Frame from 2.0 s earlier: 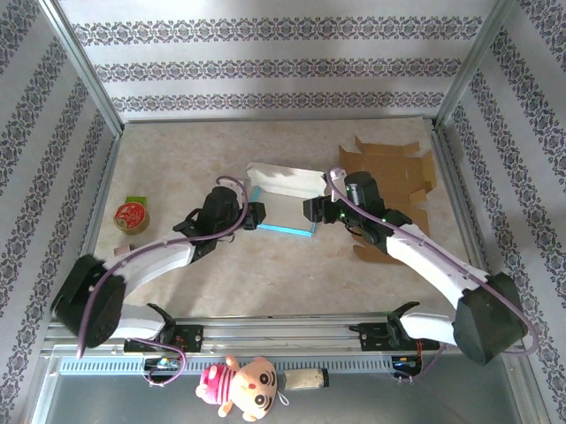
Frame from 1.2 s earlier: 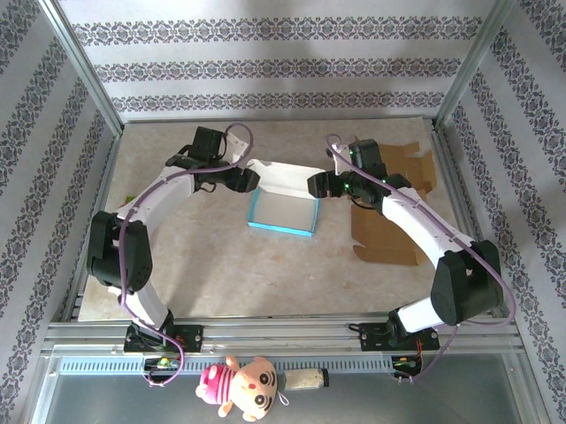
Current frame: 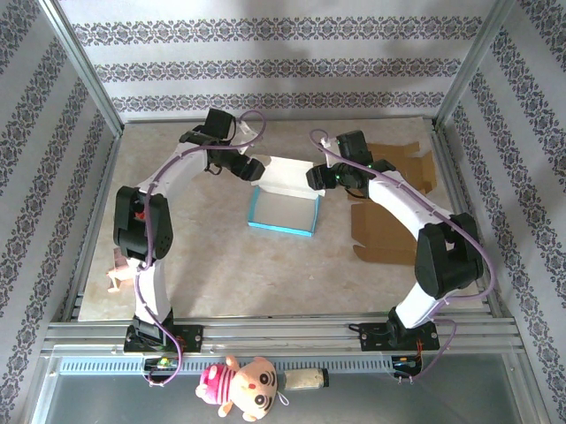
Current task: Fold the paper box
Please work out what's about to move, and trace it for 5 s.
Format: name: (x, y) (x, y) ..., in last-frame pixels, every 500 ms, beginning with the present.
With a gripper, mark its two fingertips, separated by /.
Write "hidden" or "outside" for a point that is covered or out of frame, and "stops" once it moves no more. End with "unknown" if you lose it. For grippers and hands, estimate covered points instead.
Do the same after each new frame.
blue paper box: (286, 198) (286, 198) (286, 198) (286, 198) (287, 198) (288, 198) (293, 207) (304, 230) (306, 235) stops
robot's left gripper: (245, 161)/(260, 172) (250, 166)/(259, 172) (255, 173)/(257, 174) (256, 178)/(258, 178) (256, 182)/(256, 182) (256, 190)/(256, 190) (261, 205)/(264, 205) (270, 222)/(279, 224) (271, 234)/(284, 237) (275, 237)/(289, 241) (248, 216)/(258, 210)
robot's right gripper: (311, 177)/(326, 173) (314, 180)/(325, 177) (316, 181)/(322, 180) (316, 182)/(320, 182) (317, 176)/(319, 176) (314, 184)/(316, 184) (318, 195)/(324, 195) (320, 211)/(335, 210) (324, 225)/(345, 222) (332, 214)/(357, 210) (329, 182)/(344, 186)

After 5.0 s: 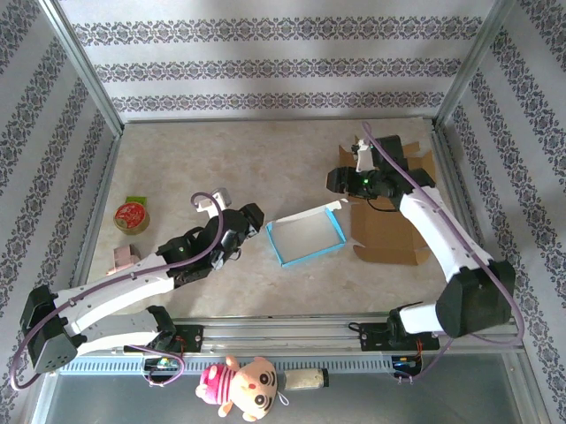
blue paper box: (306, 235) (306, 235) (306, 236) (306, 236) (307, 236) (307, 236) (308, 236) (308, 236) (308, 236) (305, 232) (299, 224)
robot's left gripper: (248, 216)/(258, 209) (251, 221)/(262, 210) (259, 227)/(269, 217) (262, 237)/(270, 229) (262, 248)/(266, 244) (262, 235)/(270, 228) (275, 241)/(278, 239) (262, 241)/(274, 230) (266, 247)/(274, 240) (263, 237)/(273, 228) (239, 221)/(252, 207)
robot's right gripper: (328, 183)/(344, 186) (330, 200)/(342, 204) (330, 210)/(341, 212) (331, 223)/(342, 225) (333, 235)/(346, 236) (330, 219)/(348, 219) (328, 228)/(340, 228) (325, 226)/(341, 226) (324, 231)/(338, 232) (321, 224)/(330, 225) (323, 220)/(327, 222)

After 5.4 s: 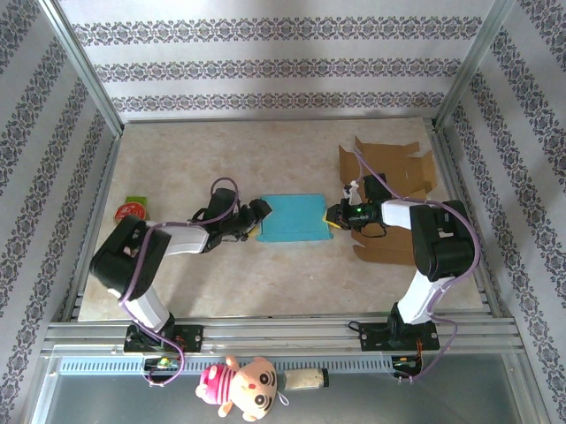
blue paper box: (294, 217) (294, 215) (293, 209) (289, 207) (287, 205) (287, 206) (276, 220) (278, 234) stops
robot's left gripper: (257, 226)/(270, 211) (269, 218)/(276, 207) (268, 206)/(272, 198) (264, 205)/(267, 197) (261, 204)/(264, 197) (250, 201)/(257, 187) (192, 170)/(217, 170) (192, 193)/(219, 198) (200, 195)/(226, 201) (216, 212)/(238, 216) (216, 219)/(239, 225)
robot's right gripper: (325, 219)/(327, 220) (326, 218)/(328, 220) (320, 206)/(333, 212) (288, 233)/(305, 206) (287, 224)/(293, 203) (289, 213)/(292, 205) (277, 219)/(277, 210) (282, 244)/(280, 230) (278, 237)/(278, 215) (315, 205)/(332, 197) (317, 217)/(325, 215)

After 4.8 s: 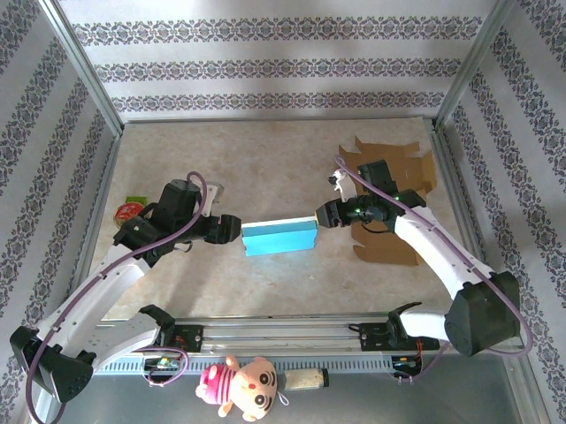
robot's left gripper: (217, 219)/(239, 225) (217, 220)/(240, 226) (219, 222)/(240, 227) (227, 228)/(245, 232) (230, 227)/(242, 230) (236, 227)/(241, 228) stops
robot's right gripper: (316, 216)/(327, 213) (315, 222)/(323, 219) (315, 226)/(320, 224) (315, 226)/(317, 225) (315, 226)/(317, 225) (316, 226)/(317, 225) (314, 226)/(315, 225) (312, 224)/(312, 224) (311, 224)/(311, 224) (310, 227)/(311, 227) (309, 231)/(316, 229)

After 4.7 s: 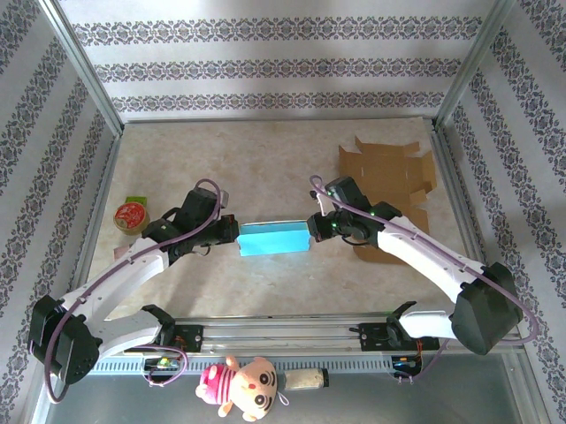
blue paper box: (274, 238) (274, 238) (274, 238) (274, 239) (274, 240) (274, 240) (273, 240) (272, 240) (273, 241) (276, 244) (285, 252)
robot's left gripper: (237, 230)/(237, 230) (236, 230)/(236, 230) (237, 229)/(237, 229) (238, 228)/(238, 228) (229, 235)/(239, 235) (223, 233)/(234, 230) (231, 230)/(241, 220) (233, 233)/(237, 229) (233, 233)/(238, 228) (241, 248)/(247, 244) (232, 275)/(251, 267)
robot's right gripper: (310, 227)/(311, 227) (309, 231)/(319, 229) (309, 215)/(319, 215) (309, 220)/(313, 221) (310, 224)/(312, 224) (309, 225)/(312, 224) (309, 225)/(311, 225) (305, 229)/(316, 229) (302, 223)/(310, 223) (311, 240)/(317, 239) (319, 264)/(343, 262)

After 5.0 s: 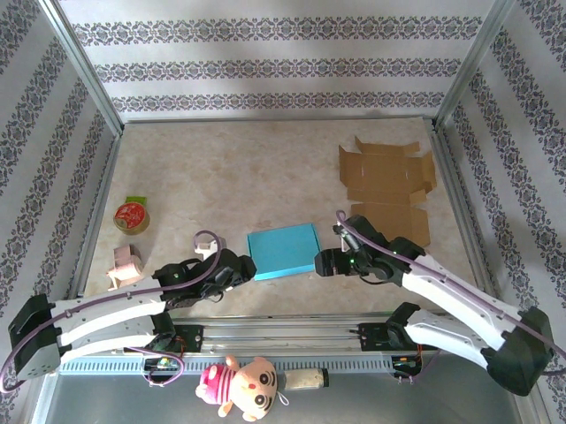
blue paper box: (285, 252) (285, 252) (267, 216) (251, 180) (241, 159) stops
flat brown cardboard box blank: (387, 201) (387, 201) (387, 201) (387, 201) (387, 201) (387, 201) (382, 202) (353, 207) (324, 213) (301, 217) (296, 229)
robot's left gripper: (232, 275)/(251, 267) (244, 259)/(260, 252) (236, 219)/(245, 213) (213, 164)/(224, 155) (194, 143)/(216, 130) (254, 192)/(276, 197) (256, 197)/(279, 206) (238, 179)/(266, 178) (233, 185)/(258, 183) (256, 194)/(256, 194) (258, 192)/(258, 192)
robot's right gripper: (320, 264)/(343, 262) (305, 249)/(320, 249) (287, 214)/(298, 216) (257, 152)/(272, 156) (319, 119)/(349, 119) (411, 148)/(440, 156) (421, 168)/(428, 170) (361, 168)/(361, 168) (351, 176)/(351, 176) (342, 174)/(343, 174) (311, 173)/(328, 148)

